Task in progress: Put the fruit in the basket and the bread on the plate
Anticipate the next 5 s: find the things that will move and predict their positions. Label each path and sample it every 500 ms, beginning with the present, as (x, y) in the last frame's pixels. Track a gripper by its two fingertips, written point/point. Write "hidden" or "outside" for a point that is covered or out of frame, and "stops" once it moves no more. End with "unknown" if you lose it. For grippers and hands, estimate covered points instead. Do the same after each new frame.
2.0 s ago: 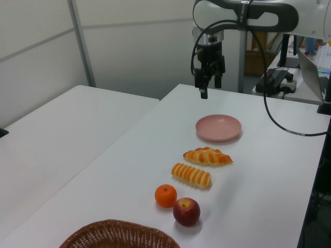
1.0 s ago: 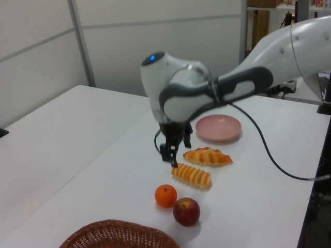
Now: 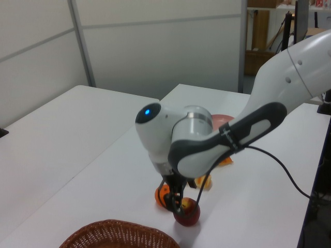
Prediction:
red apple: (187, 212) (187, 212) (183, 207) (160, 194) (152, 231) (127, 246) hidden hidden hidden hidden hidden
striped bread roll: (191, 175) hidden hidden (191, 175) hidden hidden (191, 175) (191, 175) (191, 175) (192, 164) (192, 140)
gripper: (192, 188)/(181, 212) (195, 200)/(185, 224) (190, 201)/(180, 222) (168, 188)/(156, 209) (160, 222)/outside (161, 219)/outside (179, 162)/(167, 183) (193, 151)/(182, 169) (196, 165)/(185, 183) (194, 170)/(188, 179) (194, 138)/(190, 142)

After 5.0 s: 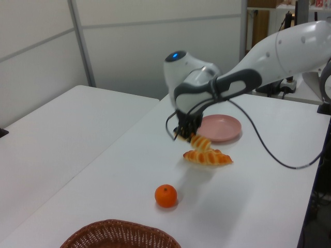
striped bread roll: (192, 140) (226, 114) (225, 121) (217, 128) stops
orange: (166, 196) (166, 196) (166, 196) (166, 196) (166, 196) (166, 196) (166, 196) (163, 198) (162, 197) (159, 192) (145, 193)
gripper: (194, 138)/(190, 142) (227, 113)/(223, 116) (227, 117)/(218, 122) (227, 112)/(212, 123) (211, 127)/(199, 141) (189, 153)/(176, 170) (179, 178)/(165, 198) (174, 194)/(160, 214) (169, 188)/(154, 207) (162, 186)/(149, 202) (149, 184)/(133, 201)

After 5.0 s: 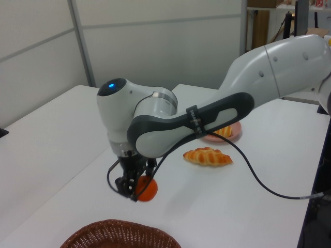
orange: (145, 189) (139, 246) hidden hidden hidden hidden hidden hidden hidden hidden hidden
golden croissant: (208, 157) (208, 157) (208, 157) (208, 157) (208, 157) (208, 157) (207, 156) (202, 153) (200, 147) stops
gripper: (149, 182)/(134, 199) (144, 244)/outside (146, 224)/outside (172, 164)/(159, 183) (196, 151)/(188, 168) (211, 141)/(205, 157) (212, 149)/(207, 165) (203, 142)/(199, 149) (215, 117)/(215, 117) (208, 119)/(202, 124) (202, 131)/(189, 142)

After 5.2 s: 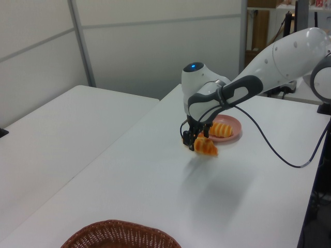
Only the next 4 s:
striped bread roll: (215, 129) (215, 129) (216, 128) (216, 128) (216, 128) (220, 125) (223, 123) stops
golden croissant: (200, 144) (200, 145) (200, 144) (195, 135) (204, 124) (212, 124) (215, 121) stops
pink plate: (218, 128) (218, 128) (219, 127) (219, 127) (220, 127) (223, 124) (226, 122) stops
gripper: (205, 137)/(192, 149) (207, 141)/(195, 155) (207, 141)/(200, 148) (196, 133)/(194, 135) (211, 121)/(209, 122) (218, 123)/(213, 128) (222, 113)/(210, 125) (219, 106)/(205, 117) (208, 114)/(193, 125)

